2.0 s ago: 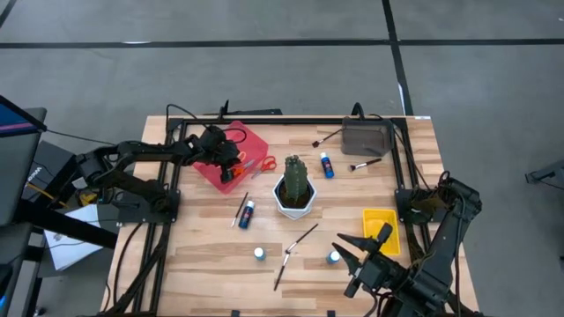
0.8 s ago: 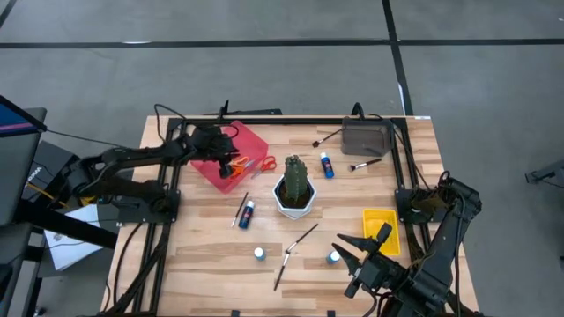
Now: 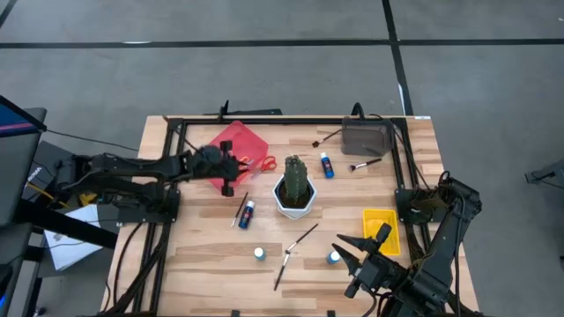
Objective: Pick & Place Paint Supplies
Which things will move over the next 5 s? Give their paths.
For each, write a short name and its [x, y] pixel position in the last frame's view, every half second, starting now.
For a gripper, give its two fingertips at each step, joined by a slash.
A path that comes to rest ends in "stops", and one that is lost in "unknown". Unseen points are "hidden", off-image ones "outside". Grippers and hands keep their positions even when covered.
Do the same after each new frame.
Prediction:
robot's left gripper: [249, 165]/[249, 168] [262, 163]/[262, 167] [264, 170]/[263, 173] [269, 168]/[268, 171] [272, 168]/[269, 175] [277, 168]/[275, 174] [273, 166]/[271, 172] stops

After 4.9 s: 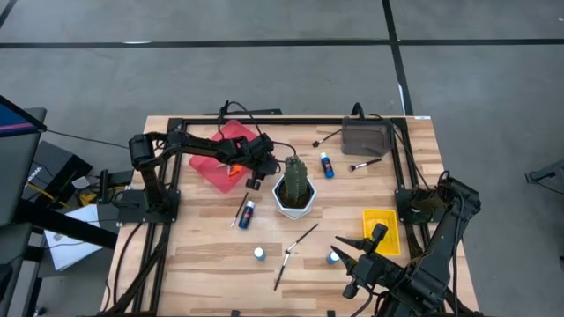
red-handled scissors: hidden hidden [265, 166] [265, 166] [266, 166] hidden hidden hidden [265, 158] [255, 148] [250, 145]
robot's left gripper: [272, 167]/[270, 174] [274, 168]/[272, 174] [275, 165]/[272, 172] [273, 167]/[271, 173] [271, 171]/[269, 177] [269, 176]/[268, 179] [272, 179]/[272, 179] [274, 177]/[274, 177] [270, 165]/[270, 165] [253, 155]/[253, 155] [250, 148]/[250, 149]

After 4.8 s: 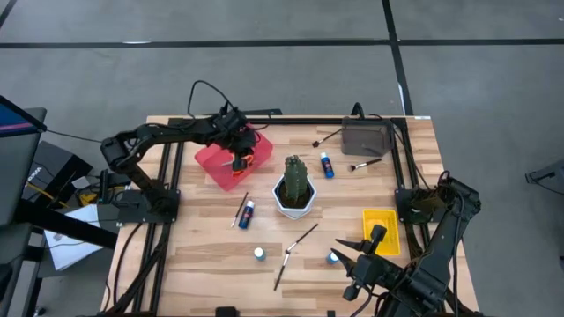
robot's left gripper: [252, 152]/[252, 152] [249, 145]/[249, 147] [245, 129]/[245, 129] [243, 128]/[243, 128] [240, 125]/[240, 125] [242, 126]/[242, 126] [250, 128]/[250, 128] [251, 157]/[251, 157] [242, 202]/[242, 203] [227, 219]/[227, 219] [226, 206]/[226, 207]
robot's right gripper: [331, 248]/[335, 240] [331, 247]/[335, 239] [331, 248]/[335, 240] [332, 248]/[335, 240] [332, 248]/[335, 240] [332, 248]/[335, 240] [332, 248]/[335, 240] [334, 247]/[337, 239] [334, 242]/[337, 235] [335, 243]/[339, 236] [347, 210]/[351, 203]

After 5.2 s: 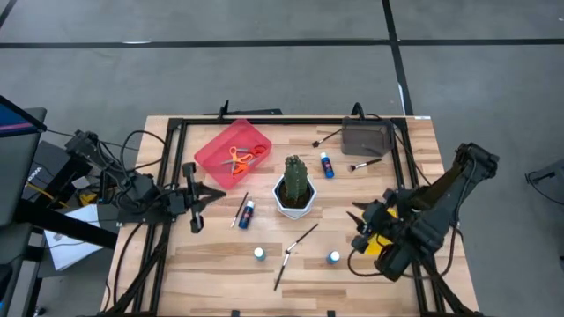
robot's right gripper: [346, 212]/[351, 204] [328, 251]/[328, 234] [330, 269]/[332, 253] [330, 265]/[332, 250] [331, 269]/[333, 253] [327, 266]/[329, 250] [330, 260]/[331, 244] [333, 262]/[335, 247] [333, 259]/[334, 249] [333, 257]/[334, 250] [346, 257]/[348, 249]

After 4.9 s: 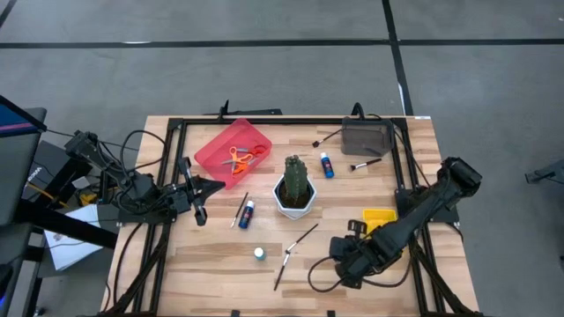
blue paint bottle with white cap: hidden [367, 250] [374, 248] [382, 245] [389, 243] stops
robot's right gripper: [342, 258]/[343, 251] [371, 249]/[373, 242] [392, 249]/[395, 242] [395, 239]/[399, 233] [392, 243]/[396, 238] [389, 244]/[393, 239] [388, 247]/[395, 235] [386, 235]/[394, 223] [372, 207]/[379, 193] [364, 201]/[371, 187] [366, 175]/[376, 163]

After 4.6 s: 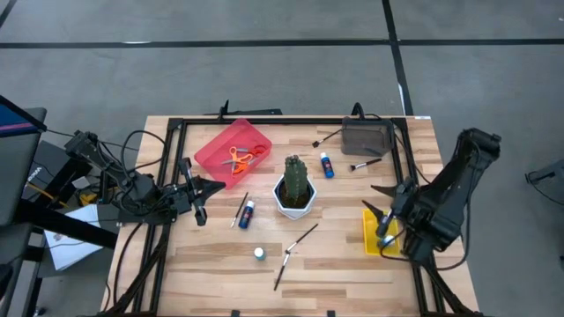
robot's right gripper: [362, 199]/[370, 185] [366, 176]/[374, 163] [352, 175]/[353, 165] [349, 173]/[349, 165] [351, 173]/[351, 166] [352, 172]/[352, 166] [350, 169]/[350, 163] [352, 172]/[352, 167] [353, 173]/[353, 172] [354, 172]/[354, 172] [345, 160]/[345, 160]

